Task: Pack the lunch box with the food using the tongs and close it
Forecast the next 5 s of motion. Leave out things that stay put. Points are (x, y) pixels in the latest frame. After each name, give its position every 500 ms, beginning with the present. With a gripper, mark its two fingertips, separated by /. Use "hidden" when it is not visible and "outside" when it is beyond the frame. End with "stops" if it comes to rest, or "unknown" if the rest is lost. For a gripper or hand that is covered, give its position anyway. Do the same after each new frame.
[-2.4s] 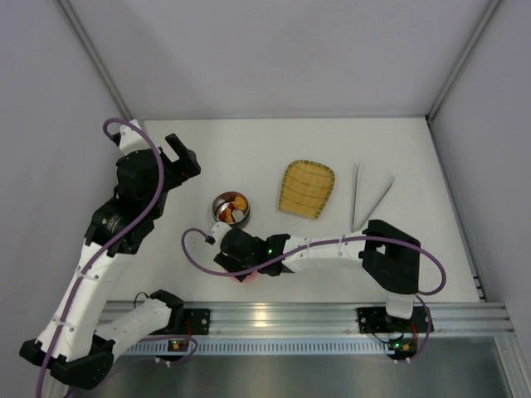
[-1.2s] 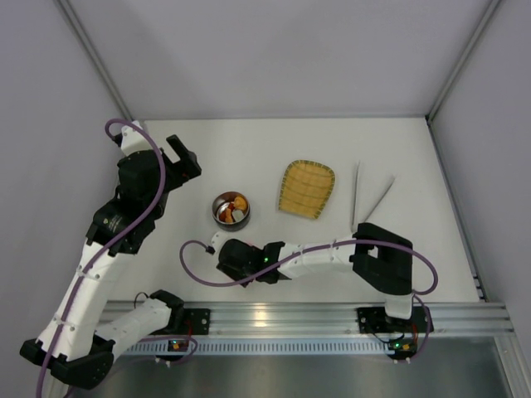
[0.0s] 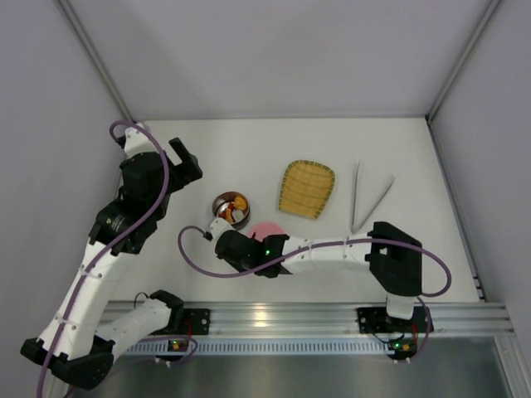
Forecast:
robot's left gripper: (162, 171)/(193, 158) (163, 176)/(194, 163) (164, 179)/(195, 166) (164, 179)/(195, 166) (164, 179)/(195, 166) (162, 181)/(193, 168) (170, 192)/(200, 179) (191, 209)/(215, 199) (192, 216)/(218, 205) (205, 235)/(228, 224) (215, 248)/(239, 240)
robot's right gripper: (237, 258)/(237, 257) (258, 236)/(264, 232) (267, 231)/(274, 227) (266, 241)/(272, 238) (259, 248)/(265, 245) (254, 248)/(260, 245) (254, 246)/(255, 245) (258, 247)/(259, 246) (266, 247)/(267, 246) stops

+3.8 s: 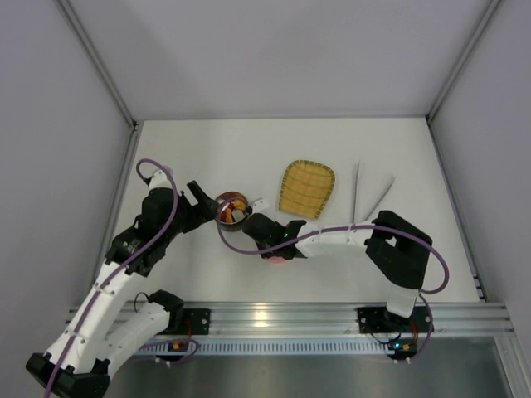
robot's left gripper: (192, 215)/(217, 204) (199, 226)/(224, 215) (214, 246)/(238, 237) (220, 254)/(245, 247) (225, 255)/(250, 248) (230, 257)/(256, 251) (236, 251)/(262, 245) stops

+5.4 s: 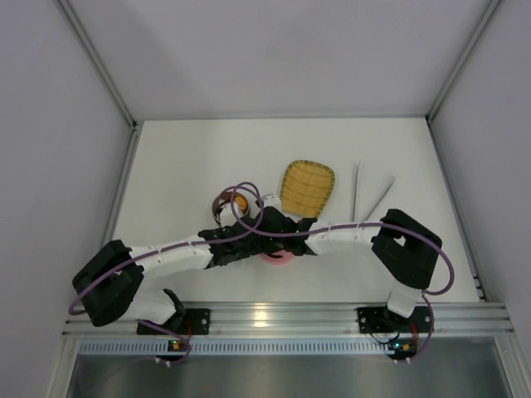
round pink lid with dark handle: (277, 246) (275, 246) (274, 247) (276, 248) (278, 250) (277, 250) (276, 250) (277, 250) (278, 250) (272, 252) (266, 254)
robot's left gripper: (235, 252)/(258, 246) (232, 252)/(256, 246) (231, 251)/(256, 246) (234, 249)/(259, 245) (236, 248)/(261, 243) (237, 248)/(261, 244) (239, 249)/(263, 245) (238, 253)/(263, 249) (234, 260)/(258, 257) (233, 254)/(258, 251) (231, 255)/(256, 253)
robot's right gripper: (262, 246)/(265, 245) (259, 246)/(260, 246) (260, 246)/(260, 246) (270, 251)/(270, 251) (276, 248)/(278, 248) (288, 241)/(297, 239) (289, 244)/(296, 243) (290, 243)/(295, 242) (292, 243)/(296, 242) (292, 240)/(294, 239) (289, 240)/(291, 239)

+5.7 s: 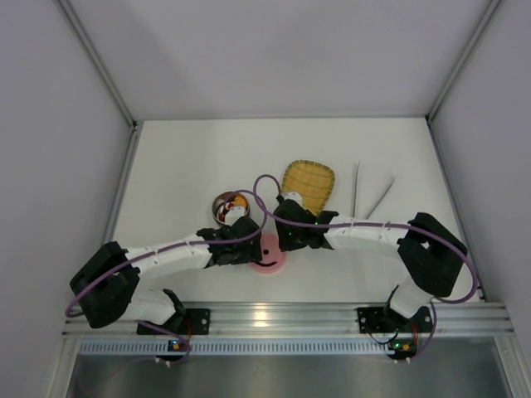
round pink lid with dark handle: (266, 254) (265, 253) (264, 253) (261, 251) (259, 253) stops
robot's left gripper: (236, 258)/(259, 255) (244, 255)/(254, 254) (244, 254)/(251, 253) (241, 251)/(247, 250) (244, 247)/(245, 247) (231, 252)/(246, 250) (222, 263)/(239, 259) (224, 265)/(241, 260) (224, 264)/(242, 260) (227, 256)/(244, 252) (231, 255)/(244, 252)
robot's right gripper: (280, 245)/(287, 244) (277, 248)/(283, 247) (277, 247)/(282, 246) (275, 242)/(280, 241) (266, 226)/(267, 225) (266, 231)/(274, 229) (268, 244)/(278, 241) (266, 248)/(275, 246) stops

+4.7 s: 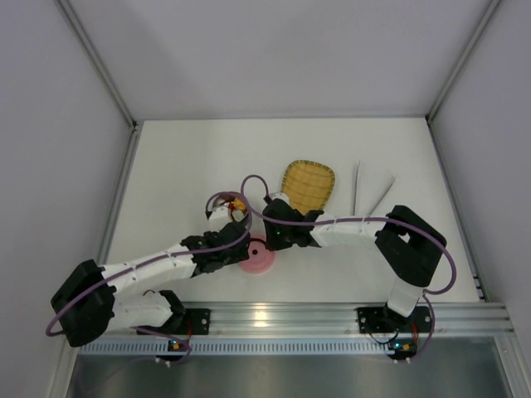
round pink lid with dark handle: (256, 254) (256, 254) (255, 252) (254, 247) (259, 242) (296, 242) (301, 243) stops
robot's left gripper: (227, 254)/(244, 250) (235, 253)/(241, 252) (234, 251)/(240, 250) (232, 246)/(239, 245) (231, 241)/(238, 240) (237, 235)/(239, 235) (242, 238)/(247, 237) (249, 239)/(257, 238) stops
robot's right gripper: (268, 246)/(272, 245) (268, 246)/(272, 245) (267, 243)/(271, 242) (266, 238)/(270, 237) (265, 232)/(269, 231) (255, 216)/(255, 216) (294, 232)/(302, 231) (307, 237)/(319, 235) (311, 236)/(322, 235) (313, 234)/(327, 234) (318, 239)/(330, 239)

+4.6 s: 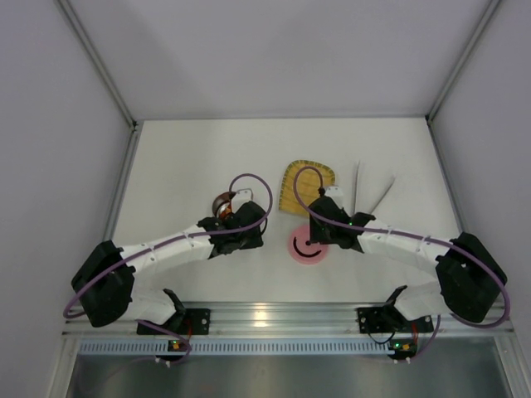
round pink lid with dark handle: (308, 245) (302, 244) (295, 244) (290, 244) (285, 245) stops
robot's left gripper: (252, 239)/(260, 238) (252, 239)/(260, 238) (251, 245)/(266, 244) (258, 244)/(273, 243) (260, 246)/(276, 244) (258, 247)/(270, 246) (261, 243)/(271, 243) (263, 243)/(271, 242) (266, 243)/(275, 243) (266, 244)/(275, 243) (261, 242)/(271, 242)
robot's right gripper: (314, 235)/(327, 234) (318, 238)/(326, 238) (310, 237)/(314, 237) (305, 240)/(307, 240) (300, 239)/(303, 239) (298, 241)/(301, 240) (298, 242)/(301, 241) (293, 250)/(300, 248) (278, 247)/(283, 245) (275, 253)/(280, 250) (270, 252)/(276, 249)

